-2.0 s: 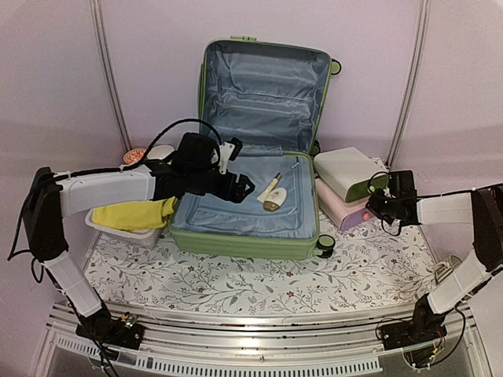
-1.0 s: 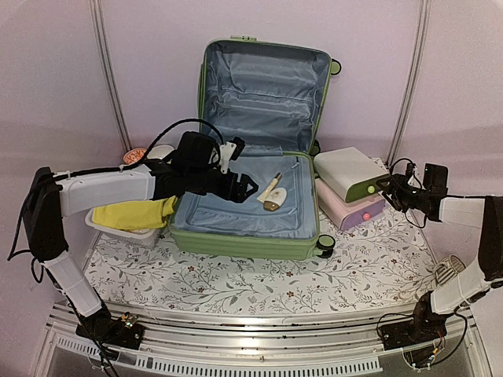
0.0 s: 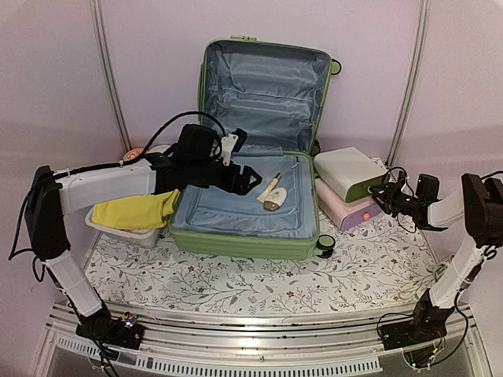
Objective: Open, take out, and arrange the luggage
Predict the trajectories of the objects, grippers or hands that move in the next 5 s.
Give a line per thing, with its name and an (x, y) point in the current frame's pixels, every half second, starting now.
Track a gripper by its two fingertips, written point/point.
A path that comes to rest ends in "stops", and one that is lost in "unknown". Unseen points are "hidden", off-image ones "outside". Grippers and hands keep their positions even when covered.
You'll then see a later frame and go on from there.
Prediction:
white drawer box: (349, 172) (349, 172) (348, 174) (351, 180) stops
green drawer with round knob: (365, 186) (365, 186) (363, 188) (364, 202) (365, 210) stops
robot's left gripper: (238, 172)/(260, 180) (239, 175)/(260, 183) (238, 176)/(259, 184) (232, 185)/(254, 192) (232, 185)/(254, 193) (238, 189)/(259, 197) (251, 197)/(271, 205) (262, 202)/(282, 209) (264, 201)/(286, 208) (267, 201)/(283, 206) (261, 216)/(276, 222)
robot's right gripper: (371, 188)/(373, 195) (370, 186)/(372, 191) (369, 190)/(370, 193) (370, 210)/(371, 213) (372, 222)/(374, 226) (374, 216)/(382, 230) (376, 204)/(388, 217) (376, 204)/(388, 216) (377, 200)/(389, 213) stops

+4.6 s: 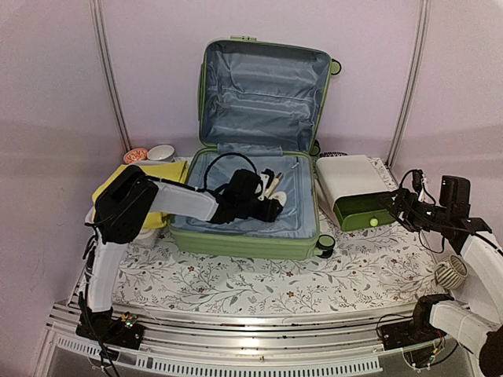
white bottle with gold cap: (275, 202) (272, 200) (275, 196) (287, 208) (290, 209) (296, 207) (302, 204) (345, 196) (364, 204) (360, 208) (361, 209)
robot's left gripper: (265, 204)/(281, 209) (259, 215)/(274, 222) (265, 197)/(279, 206) (275, 206)/(286, 222) (278, 207)/(288, 224) (278, 206)/(288, 224) (270, 199)/(289, 228) (265, 194)/(285, 223) (265, 193)/(285, 222) (258, 189)/(281, 215) (239, 177)/(262, 192)
robot's right gripper: (378, 199)/(390, 211) (376, 199)/(388, 211) (348, 198)/(359, 208) (304, 202)/(313, 209) (300, 201)/(306, 207) (300, 199)/(302, 202) (310, 196)/(312, 198) (360, 188)/(363, 190) (373, 195)/(376, 196) (365, 196)/(375, 200) (371, 184)/(386, 189)

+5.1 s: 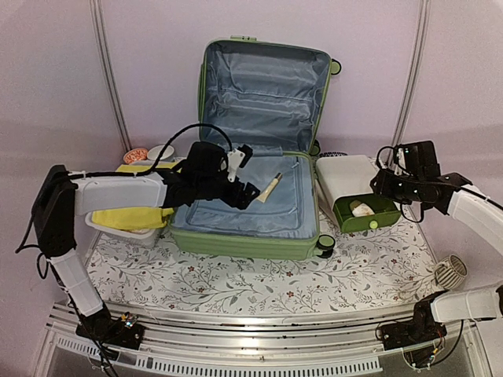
slim cream tube: (270, 188) (270, 188) (266, 188) (264, 191) (263, 193) (263, 196) (259, 197) (241, 189) (252, 168) (277, 181) (294, 187)
robot's left gripper: (238, 181)/(258, 193) (232, 173)/(245, 179) (239, 187)/(250, 190) (249, 190)/(256, 193) (252, 196)/(259, 198) (254, 202)/(258, 204) (251, 205)/(253, 205) (239, 200)/(241, 201) (250, 180)/(251, 182) (275, 194)/(277, 196) (293, 202)/(294, 204)
robot's right gripper: (372, 183)/(387, 188) (371, 179)/(386, 184) (371, 180)/(386, 185) (371, 180)/(386, 186) (371, 180)/(386, 186) (371, 180)/(386, 185) (370, 179)/(385, 185) (360, 179)/(374, 186) (319, 176)/(331, 179) (292, 182)/(302, 182) (285, 174)/(292, 172)

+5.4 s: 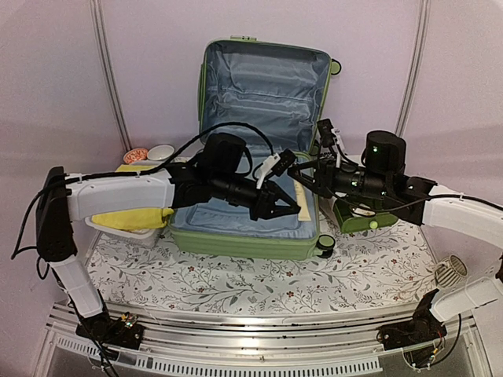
slim cream tube: (301, 195) (321, 190) (360, 195) (365, 205) (368, 208) (370, 212) (371, 214) stops
robot's left gripper: (298, 208)/(299, 211) (284, 193)/(295, 208) (263, 178)/(277, 194) (253, 180)/(267, 196) (251, 178)/(264, 194) (249, 178)/(263, 194) (248, 177)/(262, 193) (239, 173)/(260, 193) (221, 171)/(244, 186) (206, 170)/(230, 181) (205, 170)/(229, 180)
robot's right gripper: (288, 172)/(290, 171) (313, 164)/(317, 163) (362, 170)/(366, 172) (377, 185)/(380, 188) (385, 193)/(387, 198) (380, 187)/(386, 207) (382, 173)/(396, 203) (372, 176)/(398, 196) (351, 215)/(377, 224) (348, 232)/(371, 241) (359, 232)/(374, 242)

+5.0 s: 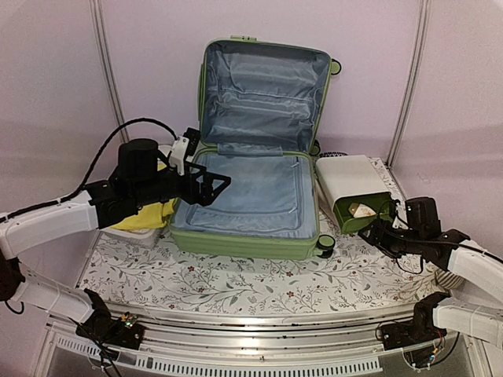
green drawer with round knob: (365, 212) (365, 212) (364, 209) (363, 207) (361, 204) stops
white bottle with gold cap: (362, 210) (362, 210) (360, 207) (358, 204) (356, 201) (354, 198) (354, 198) (354, 198) (354, 198) (354, 198) hidden
robot's left gripper: (205, 170)/(229, 180) (203, 172)/(227, 182) (203, 172)/(226, 183) (203, 177)/(226, 188) (200, 176)/(224, 187) (197, 178)/(220, 189) stops
robot's right gripper: (359, 232)/(374, 242) (365, 232)/(368, 235) (363, 228)/(364, 228) (358, 212)/(359, 213) (357, 206)/(358, 207) (364, 198)/(369, 202) (364, 201)/(371, 207) (364, 203)/(372, 209) (366, 209)/(374, 215) (370, 213)/(371, 214) (365, 208)/(366, 209)

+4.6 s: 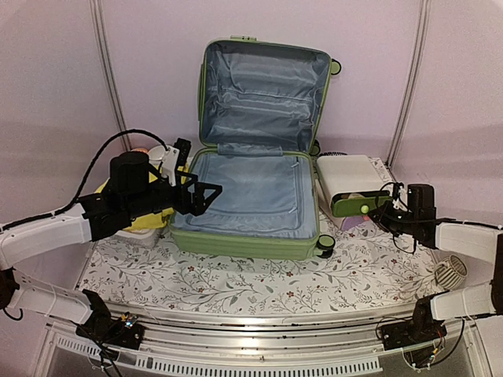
white plastic basket: (138, 209) (138, 209) (138, 209) (138, 209) (138, 209) (138, 209) (138, 209) (138, 208) (139, 206) (144, 197) (145, 193)
folded yellow cloth: (141, 195) (141, 195) (141, 195) (141, 195) (141, 195) (141, 195) (141, 195) (142, 194) (142, 192) (146, 183) (148, 179)
robot's left gripper: (197, 178)/(220, 188) (196, 177)/(220, 188) (195, 177)/(219, 188) (192, 178)/(217, 186) (153, 187)/(180, 187) (128, 189)/(158, 189) (116, 191)/(121, 189) (107, 219)/(107, 219) (116, 239)/(116, 239) (130, 226)/(130, 226) (106, 196)/(129, 184)
robot's right gripper: (370, 213)/(370, 214) (365, 206)/(366, 207) (364, 204)/(366, 206) (375, 201)/(378, 204) (387, 206)/(405, 213) (395, 203)/(420, 207) (392, 204)/(416, 208) (393, 204)/(417, 209) (394, 204)/(418, 209) (394, 203)/(418, 208) (392, 201)/(418, 203)

